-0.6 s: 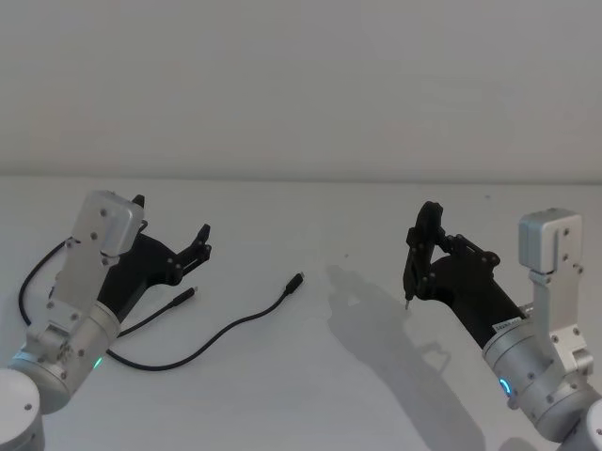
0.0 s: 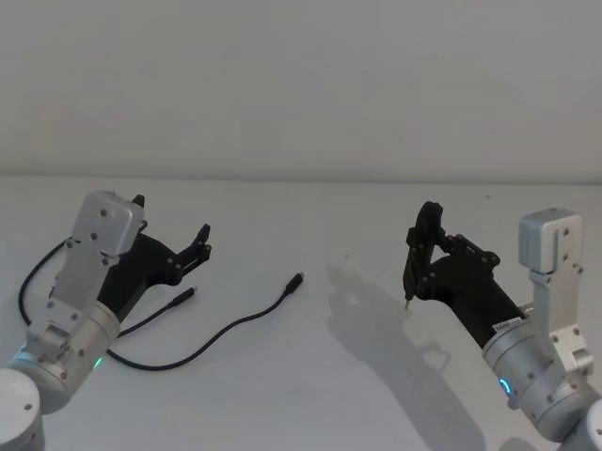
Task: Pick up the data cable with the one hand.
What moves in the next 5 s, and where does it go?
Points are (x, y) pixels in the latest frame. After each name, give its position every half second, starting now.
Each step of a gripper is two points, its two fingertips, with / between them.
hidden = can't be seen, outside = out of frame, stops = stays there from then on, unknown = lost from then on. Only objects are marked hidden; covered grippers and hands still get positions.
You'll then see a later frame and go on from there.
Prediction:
black test pen: (420, 249) (420, 249) (420, 249) (413, 242) (396, 224) (360, 190) (338, 167) (327, 161) (322, 159) (319, 161) (319, 170)
left gripper: (140, 196)/(207, 225) (140, 196)/(207, 225) (140, 196)/(207, 225) (149, 191)/(215, 222) (171, 178)/(235, 212) (198, 185)/(256, 222) (210, 213)/(259, 254) (221, 242)/(265, 284) (227, 265)/(268, 306) (228, 279)/(268, 321) (235, 290)/(263, 320)
right gripper: (414, 234)/(434, 231) (414, 234)/(434, 231) (414, 234)/(434, 231) (407, 227)/(427, 224) (390, 209)/(410, 206) (354, 176)/(373, 173) (333, 153)/(351, 150) (321, 146)/(341, 144) (316, 144)/(336, 142) (314, 147)/(333, 145) (313, 156)/(332, 154)

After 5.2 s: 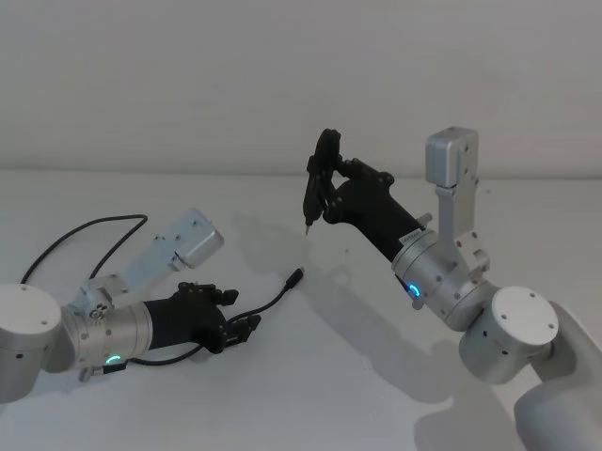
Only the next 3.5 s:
black test pen: (319, 176) (312, 194) (309, 203) (307, 213) stops
left gripper: (238, 294)/(260, 319) (242, 305)/(246, 313) stops
right gripper: (313, 161)/(332, 160) (306, 179)/(325, 178) (302, 188)/(321, 187) (299, 198)/(318, 196) stops

